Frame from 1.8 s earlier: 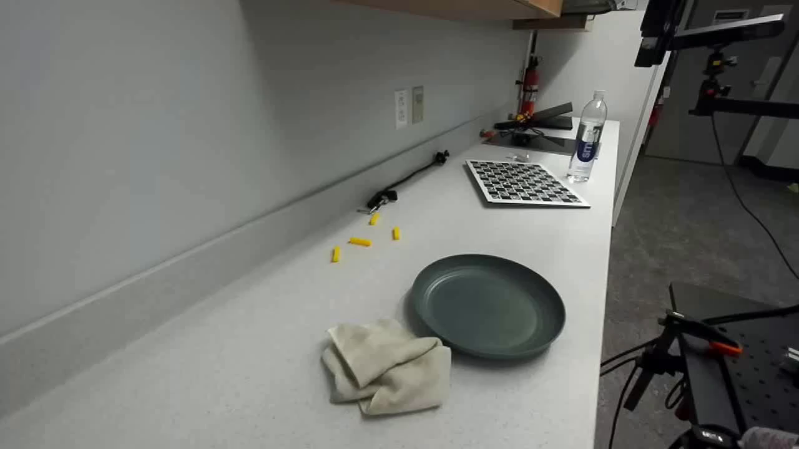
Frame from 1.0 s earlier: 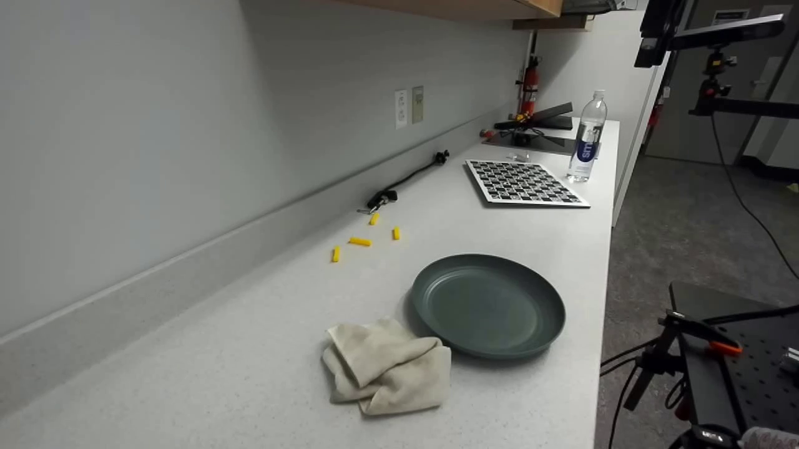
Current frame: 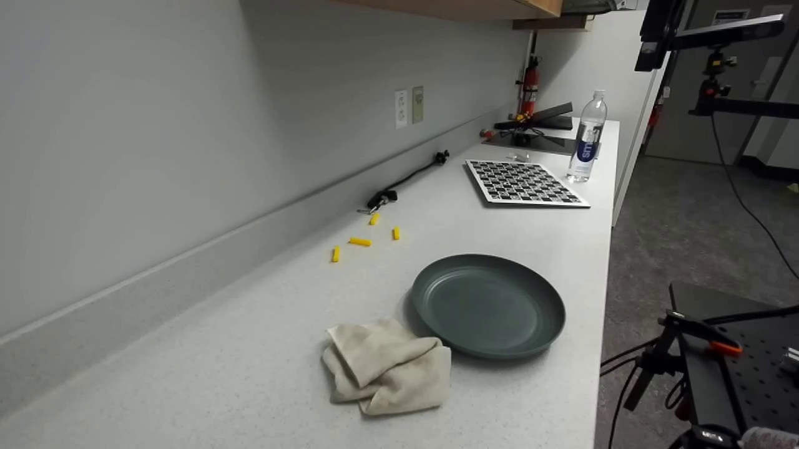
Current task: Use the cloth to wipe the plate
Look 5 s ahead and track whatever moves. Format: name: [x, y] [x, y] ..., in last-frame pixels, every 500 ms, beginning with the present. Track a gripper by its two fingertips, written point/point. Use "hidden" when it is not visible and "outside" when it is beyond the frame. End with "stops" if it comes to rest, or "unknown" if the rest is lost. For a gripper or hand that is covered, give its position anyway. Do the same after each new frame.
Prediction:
gripper: [653, 68]/[643, 72] [654, 70]/[645, 74] [651, 71]/[645, 74] [587, 20]/[583, 17] [578, 20]/[573, 17] [577, 48]/[576, 49] [571, 130]/[589, 146] [534, 194]/[564, 224] [531, 198]/[561, 229] [452, 220]/[461, 256] [416, 288]/[422, 337]

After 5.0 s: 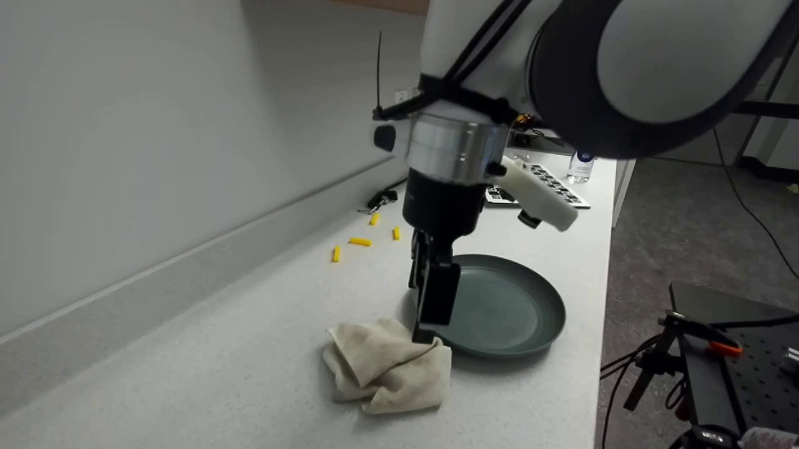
beige cloth: [387, 367] [387, 367] [387, 367] [384, 369] [371, 365] [353, 331] [369, 258] [418, 247] [445, 254] [453, 255] [462, 266]
gripper: [416, 288]/[422, 337] [401, 319]/[408, 374] [404, 336]/[411, 391] [407, 352]/[413, 408] [393, 367]/[394, 395] [373, 332]/[373, 337] [383, 243]/[382, 246] [436, 252]/[435, 255] [459, 259]/[458, 261] [463, 251]/[462, 254] [480, 269]/[479, 271]

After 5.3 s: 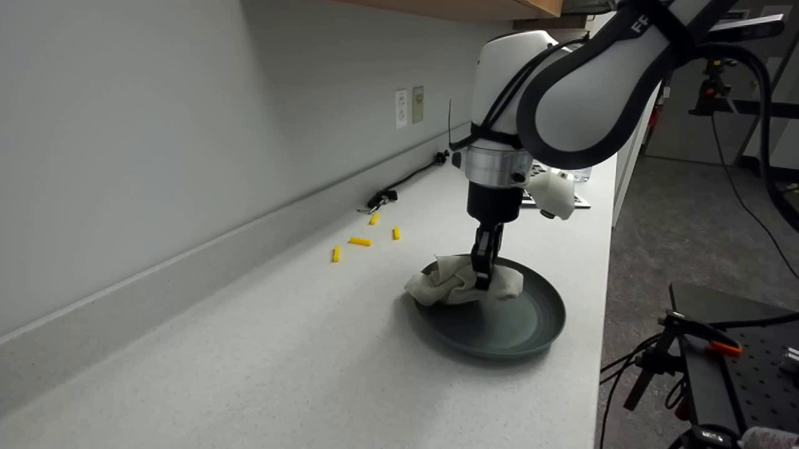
beige cloth: [463, 282] [464, 309] [482, 300] [501, 288] [495, 293] [484, 302] [481, 308] [490, 299] [475, 292] [467, 307] [462, 307]
gripper: [484, 285]/[483, 287] [480, 313]/[479, 317] [506, 317]/[506, 321] [528, 284]/[528, 288] [504, 281]/[504, 284] [480, 303]/[479, 306] [507, 312]/[507, 315] [522, 295]/[522, 298] [488, 290]/[487, 293] [475, 317]/[474, 320] [513, 313]/[512, 316]

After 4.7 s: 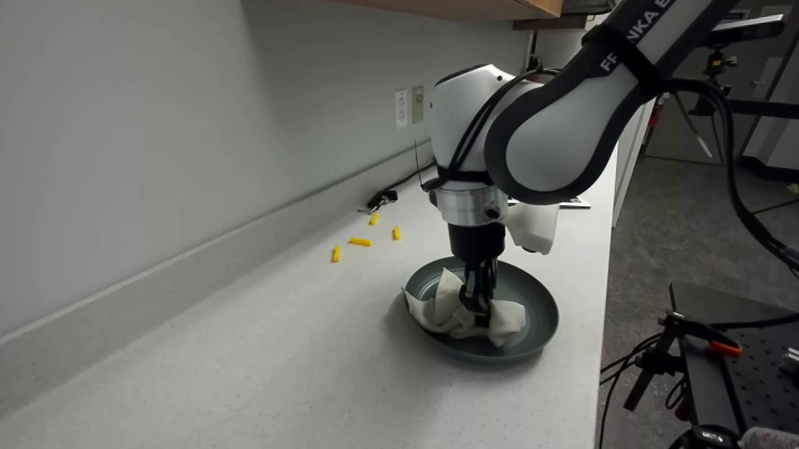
beige cloth: [464, 312] [461, 304] [457, 297] [455, 301] [473, 314] [501, 301] [489, 283] [453, 288] [409, 333] [361, 394] [356, 411]
gripper: [485, 320]/[484, 324] [520, 303]/[518, 306] [498, 284]/[496, 286] [466, 307]/[465, 310] [494, 320]/[493, 324] [535, 301]/[533, 304] [519, 277]/[518, 280] [467, 291]/[464, 294] [385, 292]/[382, 295] [352, 326]/[342, 345] [382, 303]/[374, 345]

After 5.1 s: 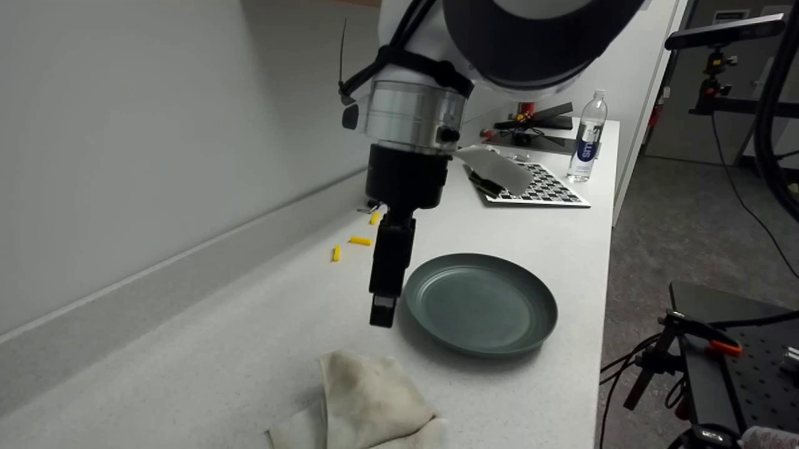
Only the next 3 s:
gripper: [390, 284]/[382, 324] [433, 231]/[428, 253] [481, 233]/[484, 254] [493, 196]/[497, 211] [498, 131]/[504, 136] [511, 112]/[517, 113] [515, 112]/[523, 113]

